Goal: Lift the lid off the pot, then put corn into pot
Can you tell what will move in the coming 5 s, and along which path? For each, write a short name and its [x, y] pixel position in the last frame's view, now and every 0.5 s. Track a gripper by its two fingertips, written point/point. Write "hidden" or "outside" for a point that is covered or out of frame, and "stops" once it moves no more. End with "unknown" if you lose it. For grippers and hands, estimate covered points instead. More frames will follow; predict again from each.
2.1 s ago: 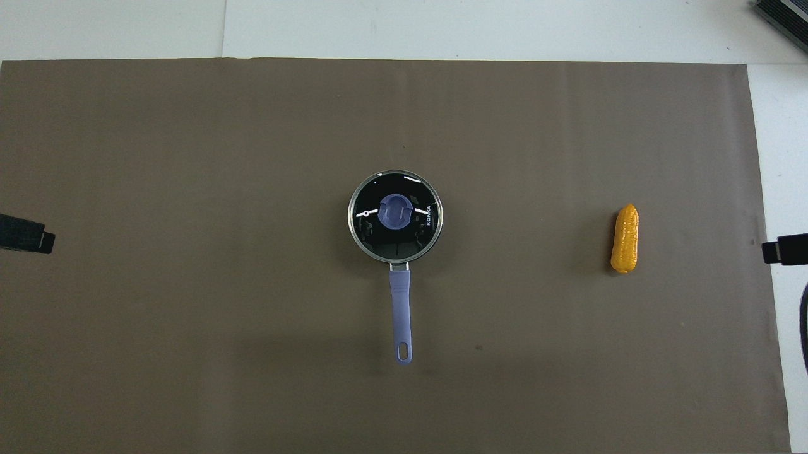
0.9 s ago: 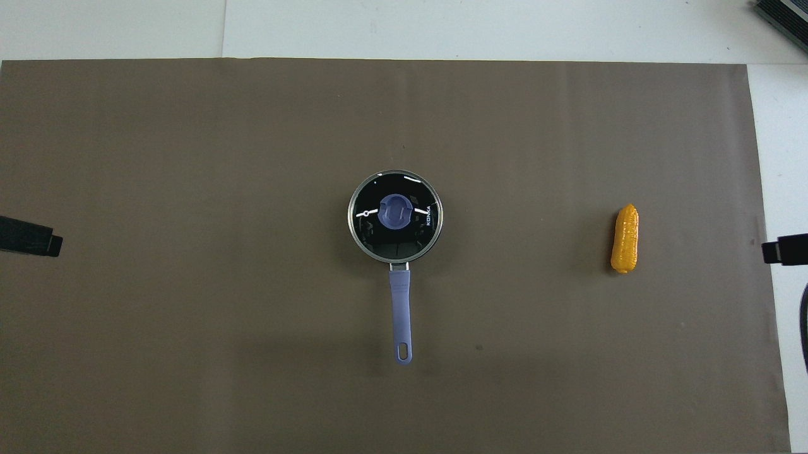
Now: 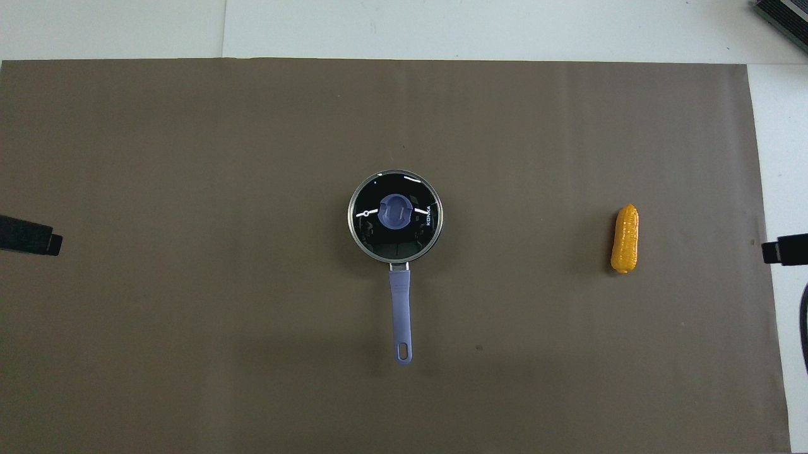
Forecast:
yellow corn cob: [625, 238] [625, 238] [625, 238] [625, 238] [625, 238] [625, 238] [625, 238] [625, 238] [626, 233] [634, 218] [653, 203]
robot's left gripper: [49, 244]/outside [88, 235]/[8, 223] [190, 221]/[118, 209] [275, 211]/[209, 200] [350, 216]/[290, 208] [393, 215]/[339, 210] [416, 216]/[364, 210] [420, 215]/[369, 210] [421, 214]/[372, 209] [413, 211]/[379, 208] [409, 210]/[378, 205]
robot's right gripper: outside/[771, 253] outside/[772, 254] [798, 246]/[728, 249] [709, 219]/[654, 221] [658, 220]/[612, 222] [643, 238]/[600, 237] [647, 239]/[604, 238] [643, 240]/[605, 239] [631, 240]/[611, 239] [638, 216]/[620, 214] [660, 205]/[640, 203]

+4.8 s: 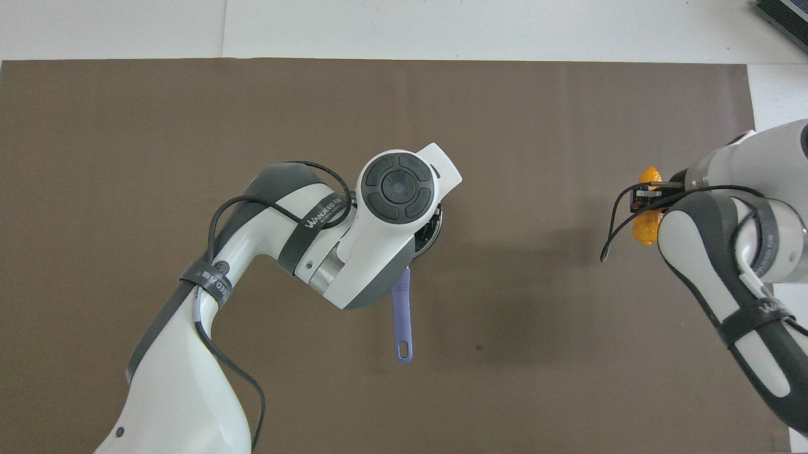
glass lid with blue knob: [395, 216] [392, 210] [363, 200] [281, 185] [210, 179] [166, 180] [161, 179] [165, 185] [167, 189] stops
yellow corn cob: [648, 206] [662, 200] [647, 217] [562, 222] [463, 223] [403, 212] [388, 209] [392, 216] [400, 221] [407, 222] [407, 222]
robot's left gripper: [410, 210]/[378, 206] [410, 203]/[377, 199] [380, 197]/[345, 193] [293, 174]/[259, 170] [209, 178]/[177, 172] [165, 178]/[135, 170] [163, 173]/[135, 166] [167, 178]/[139, 170] [168, 186]/[141, 179] [162, 177]/[117, 165] [137, 177]/[83, 165]
robot's right gripper: [653, 208]/[634, 206] [666, 204]/[645, 200] [659, 225]/[636, 218] [572, 224]/[551, 216] [462, 233]/[443, 224] [407, 214]/[389, 205] [396, 212]/[379, 203] [399, 220]/[382, 213] [414, 224]/[374, 207] [447, 204]/[402, 182] [567, 194]/[515, 180]

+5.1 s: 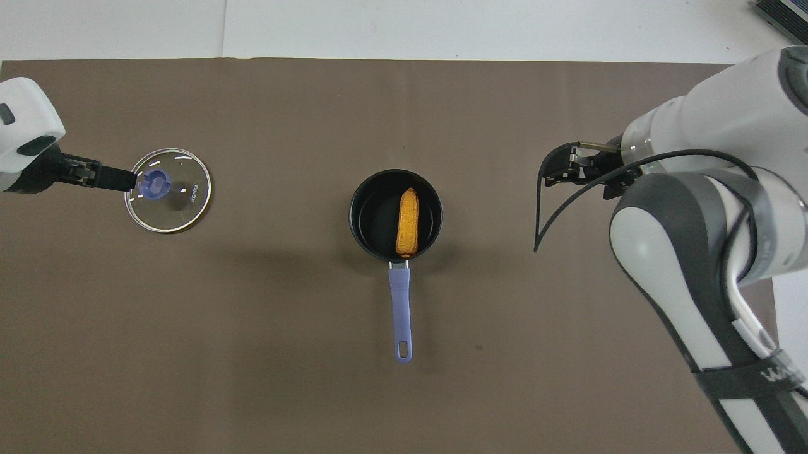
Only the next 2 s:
robot's left gripper: [128, 179]/[69, 167] [93, 191]/[20, 178] [108, 197]/[29, 187] [83, 207]/[2, 200] [61, 215]/outside
robot's right gripper: [604, 192]/[550, 180] [690, 200]/[628, 193] [744, 208]/[678, 209] [754, 208]/[687, 208] [785, 230]/[714, 230]

